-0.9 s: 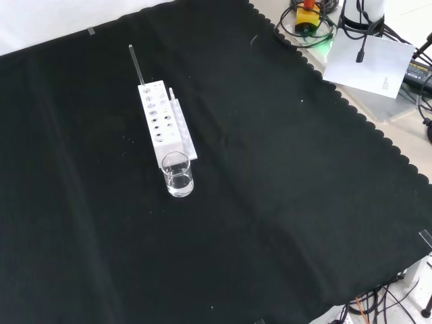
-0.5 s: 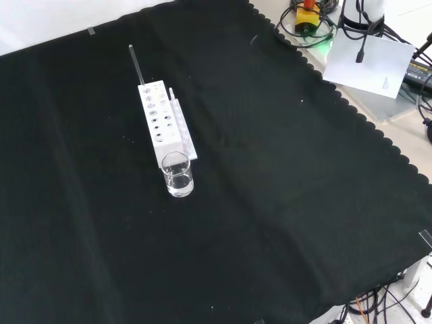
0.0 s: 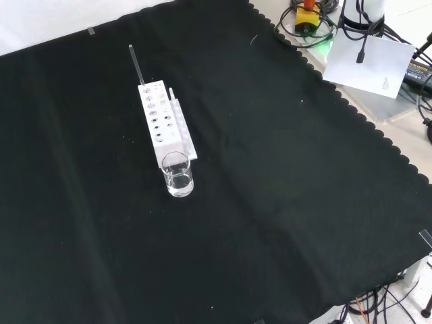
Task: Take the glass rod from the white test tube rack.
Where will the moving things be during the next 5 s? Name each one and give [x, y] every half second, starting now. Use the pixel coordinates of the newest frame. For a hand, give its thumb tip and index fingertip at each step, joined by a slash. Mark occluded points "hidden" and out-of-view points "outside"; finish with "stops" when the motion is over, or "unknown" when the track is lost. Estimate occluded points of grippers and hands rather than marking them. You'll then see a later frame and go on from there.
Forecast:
white robot hand: outside outside outside outside outside outside outside outside [131, 33]/[89, 28] [134, 42]/[94, 38] [140, 56]/[101, 55]

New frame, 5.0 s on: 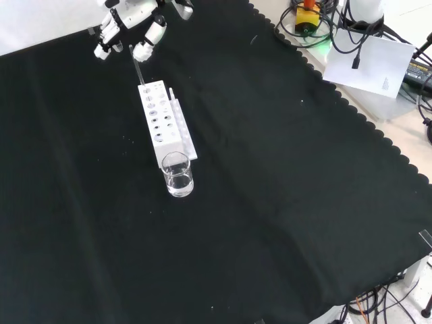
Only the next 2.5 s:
glass rod: [138, 69] [138, 69] [138, 69] [138, 68] [137, 64] [136, 60]
white robot hand: [140, 56]/[101, 55] [141, 58]/[109, 58] [139, 55]/[117, 58] [138, 54]/[123, 59] [138, 49]/[124, 53] [137, 44]/[126, 48]

